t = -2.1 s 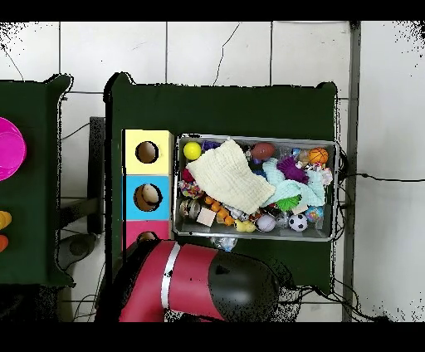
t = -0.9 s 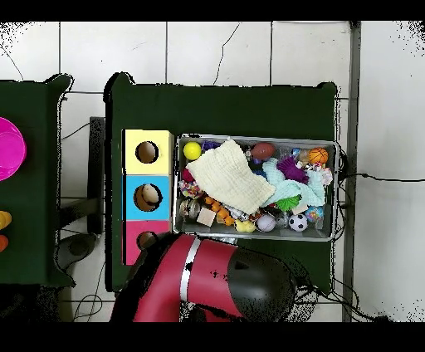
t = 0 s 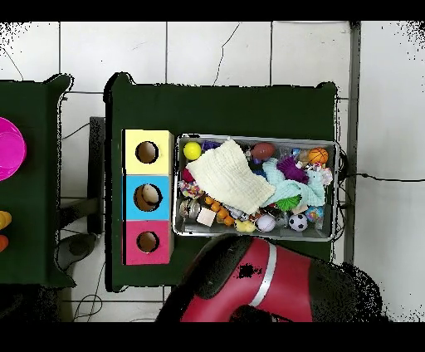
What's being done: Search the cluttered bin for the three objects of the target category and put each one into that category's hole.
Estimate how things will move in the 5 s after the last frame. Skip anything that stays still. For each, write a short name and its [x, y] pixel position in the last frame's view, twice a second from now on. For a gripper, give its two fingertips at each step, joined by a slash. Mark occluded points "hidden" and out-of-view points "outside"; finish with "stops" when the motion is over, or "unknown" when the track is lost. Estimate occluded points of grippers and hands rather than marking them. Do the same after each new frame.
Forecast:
robot gripper: [219, 243]/[236, 247] [220, 243]/[238, 247] [222, 244]/[240, 248] [225, 245]/[242, 249] [224, 248]/[242, 252] [222, 257]/[239, 261] [220, 272]/[237, 276] [218, 284]/[236, 288] [219, 264]/[236, 269] [220, 246]/[237, 252] [222, 240]/[240, 246]

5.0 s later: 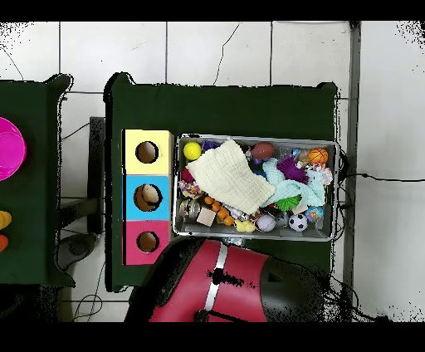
robot gripper: [222, 240]/[240, 246] [223, 241]/[240, 246] [222, 244]/[240, 249] [222, 246]/[239, 252] [221, 249]/[238, 254] [220, 250]/[238, 256] [221, 249]/[238, 255] [222, 246]/[239, 251] [222, 244]/[239, 249] stops

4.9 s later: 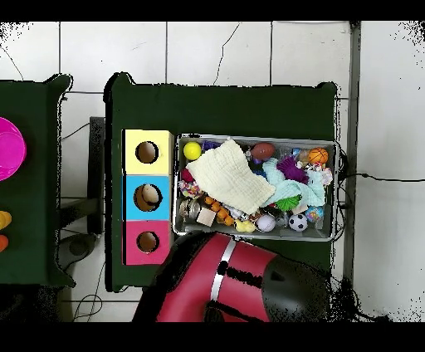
robot gripper: [223, 242]/[240, 248] [223, 242]/[240, 248] [223, 243]/[240, 248] [221, 251]/[237, 256] [219, 258]/[234, 264] [220, 255]/[232, 263] [222, 256]/[235, 265] [224, 252]/[240, 261] [222, 244]/[239, 252] [220, 239]/[238, 244] [223, 238]/[240, 243]

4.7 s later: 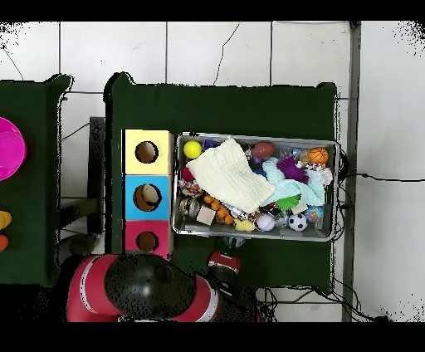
robot gripper: [221, 238]/[238, 242] [225, 238]/[241, 243] [228, 238]/[241, 242] [230, 238]/[240, 242] [232, 246]/[240, 251] [227, 256]/[238, 262] [224, 264]/[234, 270] [221, 269]/[232, 276] [220, 271]/[230, 278] [220, 272]/[228, 279] [218, 272]/[226, 278]

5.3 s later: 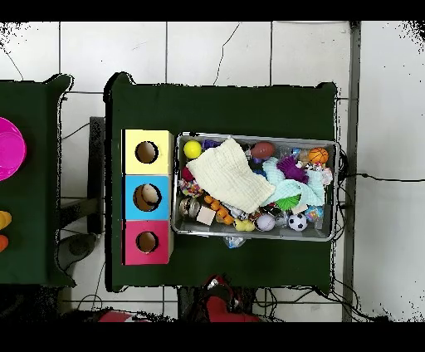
robot gripper: [216, 272]/[224, 277] [214, 276]/[222, 281] [214, 278]/[222, 283] [214, 274]/[223, 279] [216, 262]/[224, 270] [220, 242]/[234, 252] [218, 226]/[234, 236] [224, 228]/[240, 236] [227, 231]/[243, 239] [229, 235]/[244, 243] [229, 238]/[244, 246]

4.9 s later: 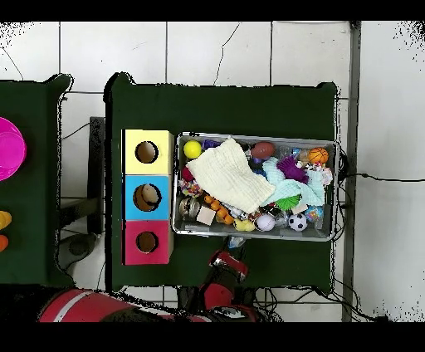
robot gripper: [229, 237]/[244, 246] [226, 240]/[242, 248] [225, 244]/[241, 251] [226, 247]/[242, 255] [225, 249]/[242, 257] [221, 249]/[239, 256] [218, 248]/[236, 255] [216, 246]/[234, 253] [216, 248]/[234, 254] [216, 251]/[234, 257] [213, 252]/[231, 257]

